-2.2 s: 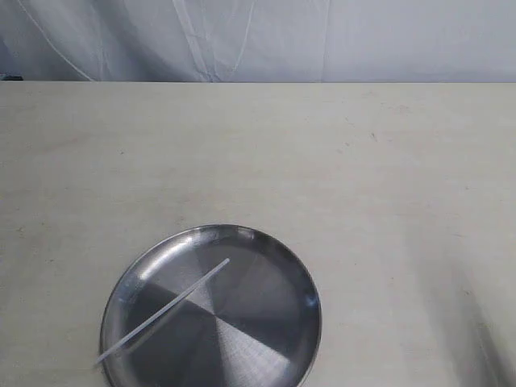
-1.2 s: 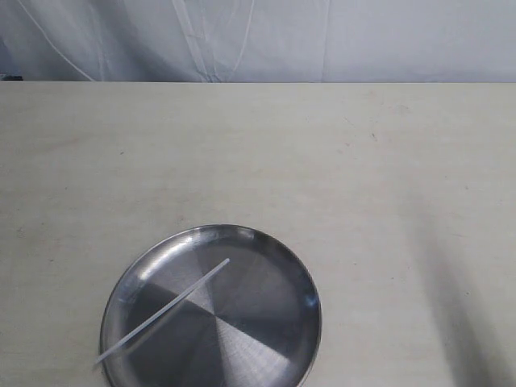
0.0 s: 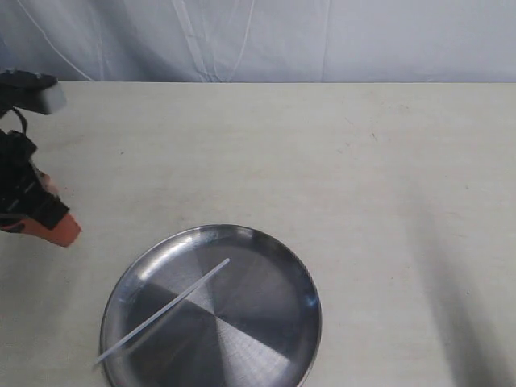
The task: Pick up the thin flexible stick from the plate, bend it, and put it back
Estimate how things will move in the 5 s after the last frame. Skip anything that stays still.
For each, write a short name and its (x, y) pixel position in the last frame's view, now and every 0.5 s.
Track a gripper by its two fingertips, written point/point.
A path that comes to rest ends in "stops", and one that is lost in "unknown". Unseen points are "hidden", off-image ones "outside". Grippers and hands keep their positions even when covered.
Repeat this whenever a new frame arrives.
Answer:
thin translucent glow stick: (163, 310) (163, 310) (163, 310) (163, 310) (163, 310) (163, 310) (167, 303) (173, 290) (202, 256) (266, 191) (299, 187)
round steel plate: (211, 322) (211, 322) (211, 322) (211, 322) (211, 322) (211, 322) (208, 321) (204, 321) stops
robot's left gripper: (65, 233)/(72, 237) (126, 291)/(140, 314) (132, 305)/(145, 331) (129, 319)/(145, 342) (123, 329)/(138, 352) (124, 327)/(142, 347) (115, 316)/(134, 338) (127, 323)/(130, 326) (195, 285)/(198, 287) (254, 237)/(256, 239) (285, 252)/(287, 255)
robot's right gripper: outside outside outside outside outside outside outside outside outside outside (461, 101)/(471, 139)

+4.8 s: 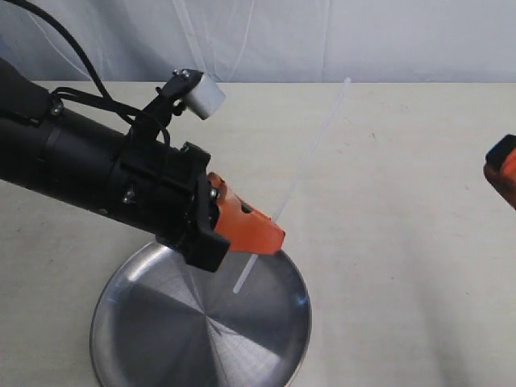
thin translucent glow stick: (292, 185) (303, 187) (309, 184) (322, 183) (338, 196) (341, 200) (346, 190) (350, 177) (351, 165) (362, 159) (371, 167)
robot's left gripper: (279, 243)/(281, 246) (288, 250)/(291, 253) (294, 241)/(296, 244) (312, 246)/(315, 249) (333, 257)/(336, 260) (334, 253)/(337, 256) (316, 273)/(328, 297) (304, 279)/(318, 303) (313, 275)/(315, 279) (321, 269)/(323, 272) (335, 263)/(337, 267)
robot's right gripper: (494, 144)/(501, 171) (399, 98)/(410, 132) (394, 68)/(405, 101) (381, 60)/(392, 92) (354, 75)/(372, 99) (363, 82)/(364, 83) (363, 86)/(364, 87) (364, 60)/(365, 61) (368, 56)/(369, 57) (372, 69)/(373, 70) (382, 81)/(384, 82)

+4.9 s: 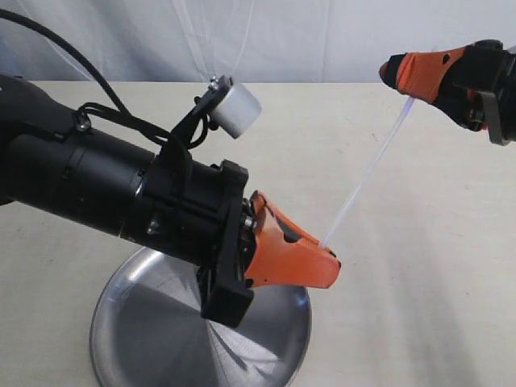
thin translucent glow stick: (369, 170) (378, 155) (387, 139) (354, 129) (342, 133) (335, 140) (327, 148) (326, 138) (335, 153) (337, 155) (334, 152)
robot's left gripper: (335, 263)/(336, 267) (352, 243)/(354, 247) (375, 157)/(378, 160) (336, 113)/(340, 114) (332, 110)/(336, 111) (345, 118)/(348, 120) (354, 112)/(356, 113) (356, 106)/(358, 107) (368, 135)/(370, 136) (369, 135)/(371, 136) (348, 123)/(350, 124)
robot's right gripper: (382, 81)/(383, 81) (390, 89)/(391, 89) (386, 109)/(388, 109) (367, 130)/(369, 129) (354, 149)/(355, 148) (346, 173)/(347, 172) (311, 182)/(312, 182) (308, 168)/(309, 168) (299, 171)/(300, 171) (299, 170)/(300, 169) (310, 169)/(311, 169)

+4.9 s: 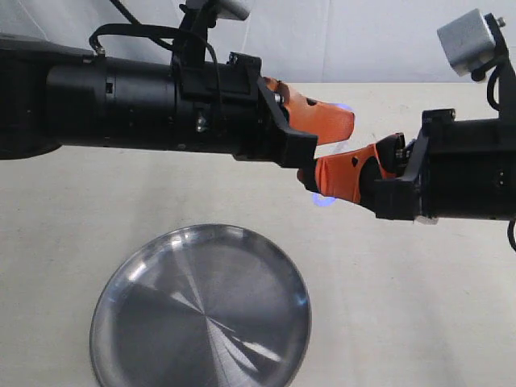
thin translucent glow stick: (335, 152) (332, 149) (331, 142) (329, 129) (326, 122) (323, 121) (325, 126) (329, 124) (331, 119) (330, 121) (320, 141)
robot's left gripper: (353, 126)/(355, 127) (332, 121)/(333, 122) (318, 137)/(319, 138) (330, 152)/(332, 153) (334, 156)/(335, 157) (334, 156)/(335, 157) (336, 166)/(337, 167) (341, 159)/(342, 160) (345, 151)/(346, 152) (344, 153)/(346, 153) (321, 195)/(339, 208)
robot's right gripper: (307, 170)/(308, 170) (324, 163)/(325, 162) (336, 143)/(337, 143) (340, 114)/(341, 114) (329, 109)/(330, 109) (325, 108)/(327, 108) (322, 109)/(323, 109) (322, 107)/(324, 107) (323, 105)/(324, 105) (328, 103)/(329, 103) (328, 103)/(329, 103)

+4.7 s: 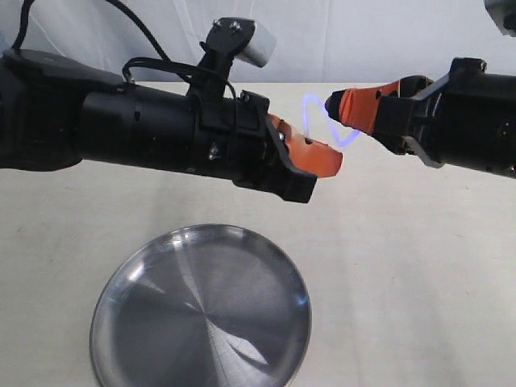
thin translucent glow stick: (330, 123) (314, 154) (299, 185) (276, 228) (236, 314) (223, 356) (225, 353) stops
robot's left gripper: (343, 166)/(344, 167) (298, 215)/(321, 232) (198, 236)/(221, 254) (95, 160)/(96, 161) (48, 122)/(48, 122) (48, 125)/(48, 125) (18, 167)/(18, 167) stops
robot's right gripper: (329, 103)/(331, 103) (330, 102)/(331, 102) (379, 94)/(381, 94) (280, 205)/(281, 205) (220, 265)/(242, 255) (245, 200)/(248, 199) (466, 99)/(466, 99) outside outside outside outside

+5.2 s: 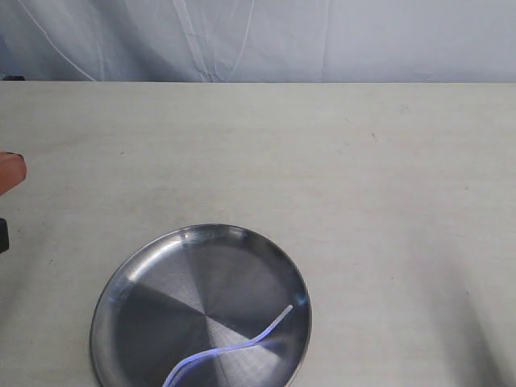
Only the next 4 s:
robot's left gripper: (18, 166)/(19, 167) (18, 166)/(19, 167) (9, 173)/(9, 174) outside outside outside outside stops

